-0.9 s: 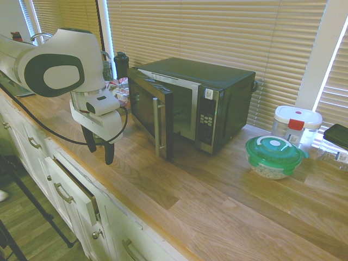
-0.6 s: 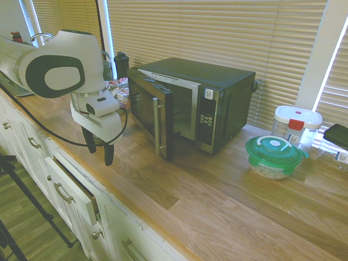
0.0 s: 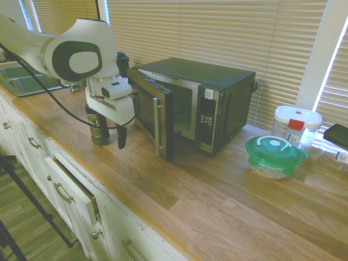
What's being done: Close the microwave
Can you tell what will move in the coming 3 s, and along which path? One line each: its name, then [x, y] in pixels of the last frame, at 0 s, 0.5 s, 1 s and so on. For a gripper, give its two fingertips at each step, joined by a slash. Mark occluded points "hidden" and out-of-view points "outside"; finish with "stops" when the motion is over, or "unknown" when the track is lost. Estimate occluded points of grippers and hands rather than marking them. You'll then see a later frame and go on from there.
black microwave door: [150, 111] [151, 111] [158, 109] [161, 107] [164, 104] stops
robot gripper: [105, 137]/[121, 148] [124, 111]/[138, 120] [142, 110]/[158, 119] [153, 106]/[170, 114] [162, 103]/[180, 111] [157, 107]/[176, 115] [142, 116]/[160, 126]

